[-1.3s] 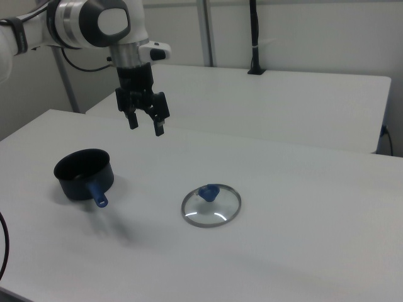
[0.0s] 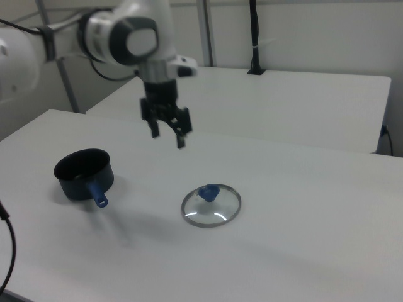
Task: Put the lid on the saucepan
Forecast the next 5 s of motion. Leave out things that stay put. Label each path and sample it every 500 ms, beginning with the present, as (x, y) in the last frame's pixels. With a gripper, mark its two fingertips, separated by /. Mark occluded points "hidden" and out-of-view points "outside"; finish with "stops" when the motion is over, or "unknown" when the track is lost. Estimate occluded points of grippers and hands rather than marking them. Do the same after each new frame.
glass lid with blue knob: (211, 204) (211, 204) (211, 204) (212, 204) (213, 204) (213, 204) (213, 204) (213, 204) (213, 204) (213, 203) (209, 195)
gripper: (182, 148)/(158, 138) (212, 175)/(190, 165) (222, 192)/(204, 181) (222, 202)/(207, 190) (222, 201)/(208, 189) (224, 200)/(210, 188) (224, 198)/(210, 185) (223, 199)/(209, 186) (224, 200)/(211, 186) (216, 205)/(206, 195) (214, 203)/(207, 196)

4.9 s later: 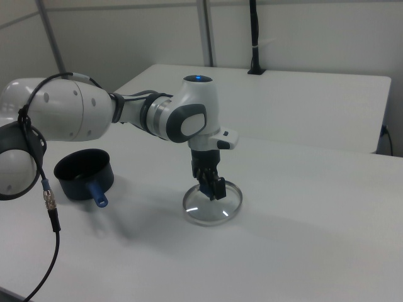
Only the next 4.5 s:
glass lid with blue knob: (212, 200) (202, 181) (163, 162) (114, 142) (93, 146) (80, 156) (79, 158) (80, 160) stops
gripper: (215, 204)/(207, 197) (205, 187)/(197, 180) (175, 153)/(166, 148) (118, 141)/(110, 138) (87, 145)/(78, 142) (81, 159)/(72, 156) (80, 163)/(71, 160) (83, 165)/(73, 162) (85, 161)/(68, 156) (82, 139)/(63, 133)

